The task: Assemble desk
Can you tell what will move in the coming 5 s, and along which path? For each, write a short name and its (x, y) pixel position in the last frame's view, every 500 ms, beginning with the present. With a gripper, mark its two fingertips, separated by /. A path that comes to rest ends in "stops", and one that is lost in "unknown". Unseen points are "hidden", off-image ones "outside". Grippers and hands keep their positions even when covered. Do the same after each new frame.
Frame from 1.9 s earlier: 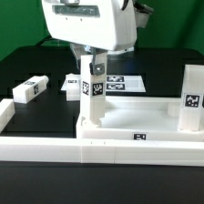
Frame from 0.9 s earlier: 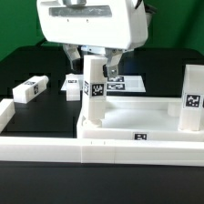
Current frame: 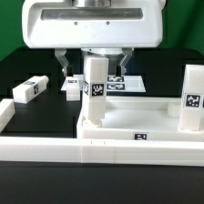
gripper: (73, 75)/(114, 75) (80, 76)/(109, 74) (85, 76)/(103, 75) (84, 76)/(102, 76) (85, 76)/(100, 78) (88, 75)/(98, 79) (81, 74)/(108, 80) (75, 75)/(113, 78) (76, 77)/(117, 76) (75, 79)/(114, 75) (86, 78)/(103, 76)

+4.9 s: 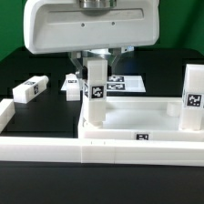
gripper: (86, 78)/(103, 76) (85, 77)/(103, 76) (85, 76)/(101, 78) (86, 76)/(99, 80) (78, 75)/(111, 81) (74, 77)/(114, 79) (76, 80)/(117, 77) (76, 82)/(112, 76) (86, 80)/(102, 77) (85, 80)/(103, 78) (84, 79)/(102, 79)

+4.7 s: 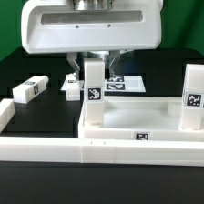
gripper: (84, 79)/(102, 78) (83, 79)/(101, 80) (85, 78)/(98, 81) (87, 79)/(97, 82) (81, 78)/(112, 84) (76, 79)/(115, 82) (75, 82)/(116, 79) (74, 83)/(112, 78) (82, 82)/(103, 79) (83, 81)/(101, 80) (83, 81)/(101, 82)

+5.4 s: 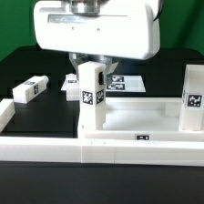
gripper: (86, 80)/(101, 83) (88, 80)/(100, 84) (91, 80)/(99, 84) (83, 79)/(111, 86) (77, 81)/(116, 83) (73, 83)/(114, 82) (71, 85)/(111, 80) (83, 83)/(100, 82) (82, 83)/(100, 83) (84, 82)/(99, 84) (87, 82)/(97, 85)

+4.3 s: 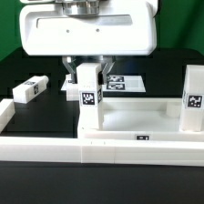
gripper: (82, 82)/(99, 83) (86, 82)/(98, 85) (86, 81)/(99, 86) (77, 80)/(108, 86) (73, 82)/(113, 84) (72, 84)/(113, 82) (73, 86)/(111, 81) (82, 84)/(99, 82) (82, 84)/(100, 83) (85, 83)/(102, 84) (89, 82)/(101, 85)

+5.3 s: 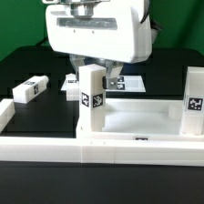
white desk leg: (92, 98) (92, 98) (92, 98) (92, 98) (91, 99) (90, 99) (90, 99) (88, 99) stops
white desk top: (144, 124) (144, 124) (144, 124) (144, 124) (142, 124) (141, 125) stops
white desk leg: (195, 102) (195, 102) (195, 102) (195, 102) (193, 102) (192, 103) (193, 104) (191, 104) stops
gripper: (88, 82)/(103, 86) (76, 82)/(113, 85) (71, 84)/(113, 83) (72, 85)/(111, 81) (74, 85)/(102, 81) (80, 84)/(96, 82) (80, 83)/(99, 83) (79, 82)/(97, 84) (79, 82)/(97, 84) (78, 70)/(113, 74) (101, 63)/(135, 66)

